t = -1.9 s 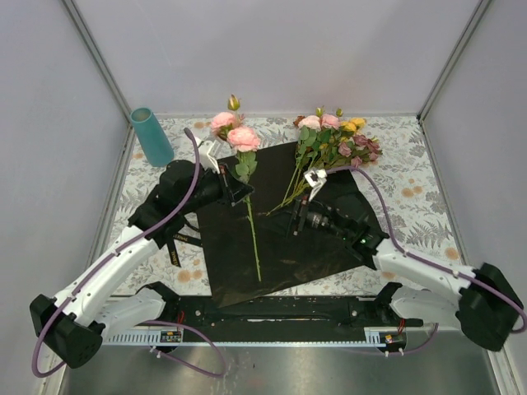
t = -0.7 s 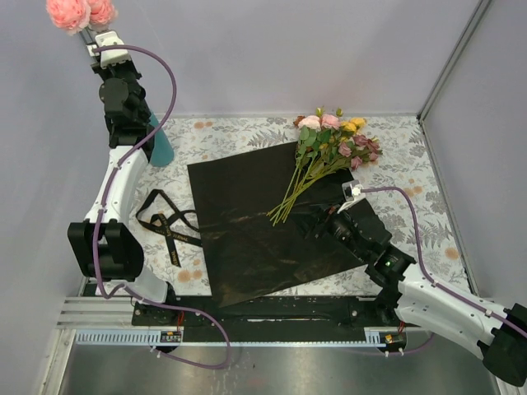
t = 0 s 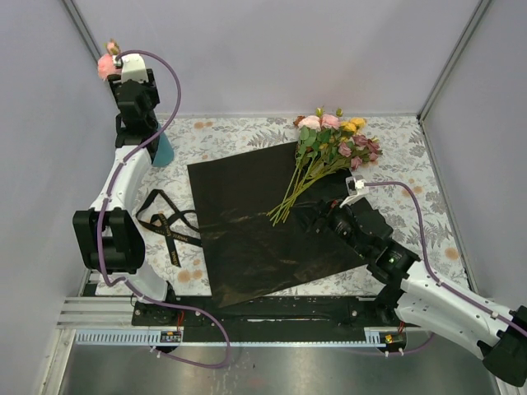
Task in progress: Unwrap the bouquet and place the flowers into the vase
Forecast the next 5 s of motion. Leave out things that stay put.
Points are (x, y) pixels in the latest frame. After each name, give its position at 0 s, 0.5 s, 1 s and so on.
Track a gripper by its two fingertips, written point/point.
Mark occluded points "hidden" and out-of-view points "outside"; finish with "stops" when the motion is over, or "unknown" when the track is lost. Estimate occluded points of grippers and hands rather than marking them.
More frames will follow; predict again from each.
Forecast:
pink rose stem: (125, 86) (139, 82) (150, 81) stops
pale pink rose stem: (304, 152) (304, 152) (304, 152) (304, 152) (304, 152) (304, 152) (301, 144) (288, 131) (271, 134) (252, 142) (234, 149)
mauve rose stem: (343, 162) (343, 162) (343, 162) (343, 162) (343, 162) (343, 162) (344, 163) (346, 165) (348, 168) (349, 170) (350, 173)
robot's left gripper: (123, 86)/(143, 83) (130, 114)/(162, 106) (178, 168)/(204, 166) (184, 189)/(208, 187) (184, 188)/(208, 187) (184, 188)/(208, 187) (187, 189)/(210, 188) (200, 189)/(221, 192) (217, 190)/(235, 197) (240, 181)/(251, 189) (251, 183)/(251, 183)
robot's right gripper: (291, 208)/(310, 204) (295, 205)/(317, 208) (304, 188)/(319, 195) (301, 178)/(307, 184) (295, 170)/(301, 174) (291, 175)/(295, 178) (291, 172)/(291, 173) (283, 164)/(284, 164) (259, 177)/(259, 177) (245, 203)/(245, 202) (245, 212)/(247, 203)

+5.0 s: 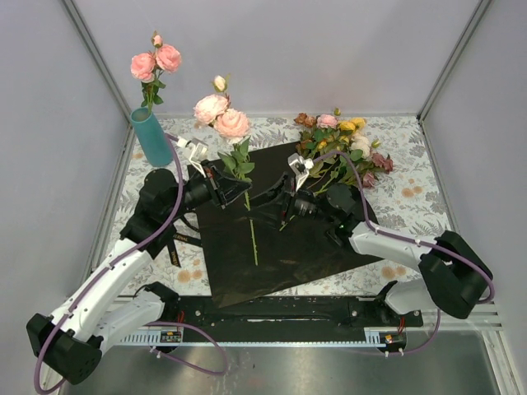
pale pink rose stem: (233, 150) (188, 109) (142, 68) (127, 50) (134, 76) (144, 99) stops
mauve rose stem: (350, 173) (350, 173) (350, 173) (350, 173) (350, 173) (350, 173) (350, 173) (350, 173) (352, 172) (353, 171) (350, 161)
robot's left gripper: (250, 182)/(250, 182) (189, 117)/(189, 117) (131, 69)/(132, 69) (128, 56)/(129, 55) (127, 77)/(148, 75) (124, 109)/(157, 101) (147, 165)/(176, 158) (176, 192)/(201, 188) stops
robot's right gripper: (245, 213)/(248, 202) (263, 217)/(270, 197) (263, 217)/(274, 198) (258, 218)/(268, 201) (258, 215)/(270, 200) (274, 197)/(295, 196) (303, 185)/(319, 195) (323, 185)/(329, 196) (327, 188)/(330, 194) (329, 185)/(331, 189) (332, 180)/(332, 182)

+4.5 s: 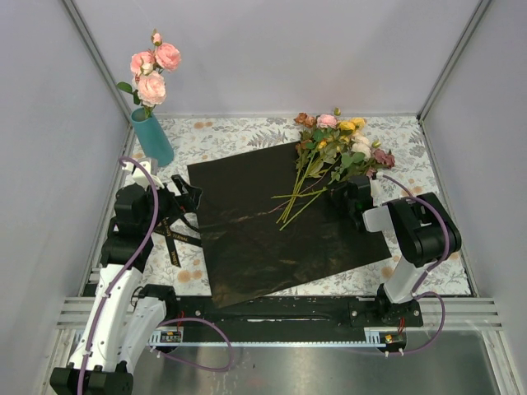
pale pink rose stem: (147, 100) (147, 100) (147, 100) (147, 100) (147, 100) (147, 100) (147, 100) (147, 100) (151, 98) (159, 98) (153, 100)
mauve rose stem: (353, 171) (350, 161) (343, 145) (306, 147) (260, 149) (229, 129) (136, 99) (77, 73) (99, 71) (118, 86) (112, 105)
robot's left gripper: (174, 193)/(200, 189) (173, 193)/(199, 188) (187, 193)/(211, 193) (232, 187)/(248, 194) (275, 188)/(282, 194) (273, 181)/(273, 181) (149, 105)/(149, 105) (92, 72)/(92, 72) (119, 72)/(119, 72) (126, 101)/(148, 94) (141, 137)/(169, 128)
robot's right gripper: (329, 185)/(331, 189) (332, 178)/(333, 180) (333, 170)/(333, 170) (299, 176)/(299, 176) (276, 204)/(276, 204) (273, 212)/(279, 202) (277, 211)/(286, 201) (277, 211)/(286, 201) (274, 210)/(283, 201) (277, 209)/(289, 200) (286, 200)/(303, 200)

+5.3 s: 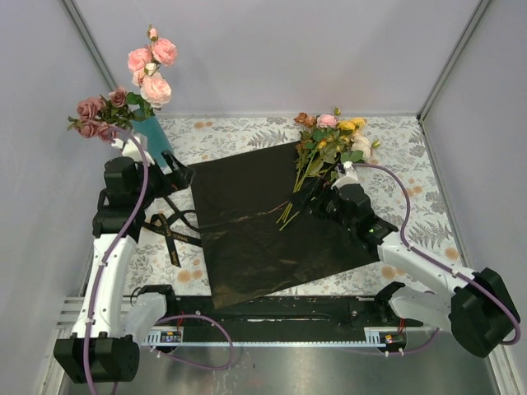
mauve rose stem: (108, 118) (108, 118) (108, 118) (108, 118) (107, 118) (107, 118) (107, 118) (107, 118) (107, 118) (105, 118) (94, 117)
cream rose stem: (343, 167) (343, 167) (343, 167) (345, 159) (348, 148) (329, 138) (277, 143) (258, 143) (225, 105) (160, 47) (148, 40)
robot's left gripper: (168, 178)/(193, 171) (193, 205)/(216, 205) (192, 204)/(215, 205) (190, 204)/(214, 204) (188, 203)/(212, 203) (206, 204)/(225, 207) (250, 192)/(263, 200) (280, 183)/(281, 184) (247, 141)/(248, 142) (171, 65)/(172, 65) (145, 48)/(146, 48)
robot's right gripper: (289, 196)/(308, 202) (307, 188)/(314, 193) (315, 189)/(323, 195) (313, 190)/(316, 193) (319, 182)/(320, 182) (314, 172)/(315, 172) (269, 206)/(270, 206) (265, 215)/(265, 214) (272, 221)/(281, 207) (275, 220)/(284, 204) (275, 220)/(285, 204)

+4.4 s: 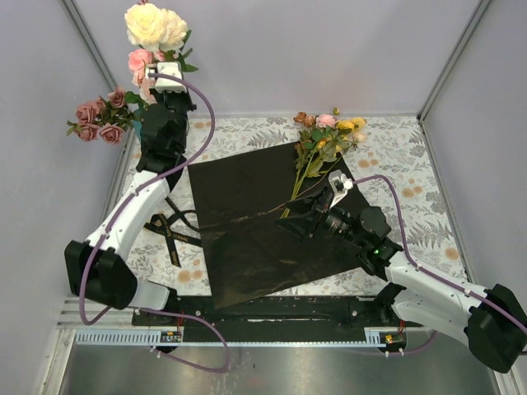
pale pink rose stem: (150, 101) (143, 100) (136, 100) (123, 101) (115, 103) (130, 105) stops
mauve rose stem: (107, 118) (95, 117) (83, 116) (79, 107) (79, 98) stops
cream rose stem: (162, 48) (150, 41) (137, 35) (145, 53) (155, 74) (164, 84) stops
robot's left gripper: (179, 74)/(180, 74) (147, 48)/(148, 48) (137, 48)/(139, 48) (141, 72)/(149, 71) (136, 94)/(168, 91) (160, 138)/(190, 137) (203, 186)/(226, 194) (206, 196)/(228, 204) stops
robot's right gripper: (275, 220)/(284, 204) (275, 220)/(285, 204) (274, 220)/(285, 204) (275, 219)/(286, 202) (279, 217)/(292, 204) (292, 194)/(311, 195) (308, 187)/(316, 190) (304, 176)/(310, 180) (298, 174)/(303, 178) (302, 167)/(308, 171) (305, 161)/(311, 165)

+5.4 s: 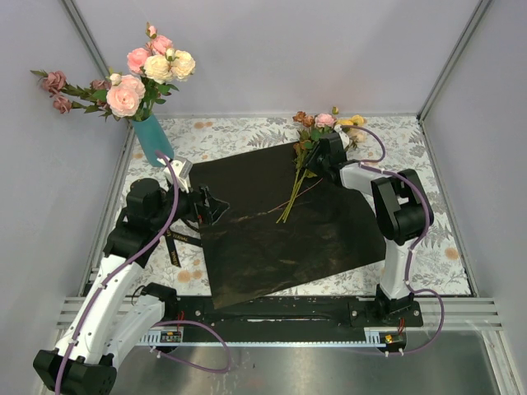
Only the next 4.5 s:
pink rose stem: (313, 148) (311, 146) (310, 141) (305, 141) (294, 139) (273, 134) (206, 93) (140, 53) (121, 43) (134, 62)
robot's left gripper: (206, 195)/(228, 204) (206, 195)/(228, 204) (205, 195)/(228, 201) (241, 176)/(260, 180) (282, 165)/(296, 170) (287, 166)/(287, 166) (176, 94)/(176, 94) (128, 64)/(128, 64) (126, 48)/(126, 48) (137, 69)/(139, 69)
robot's right gripper: (304, 164)/(311, 167) (307, 164)/(307, 164) (309, 161)/(309, 161) (306, 170)/(306, 170) (296, 181)/(296, 181) (288, 195)/(293, 190) (290, 200)/(300, 192) stops

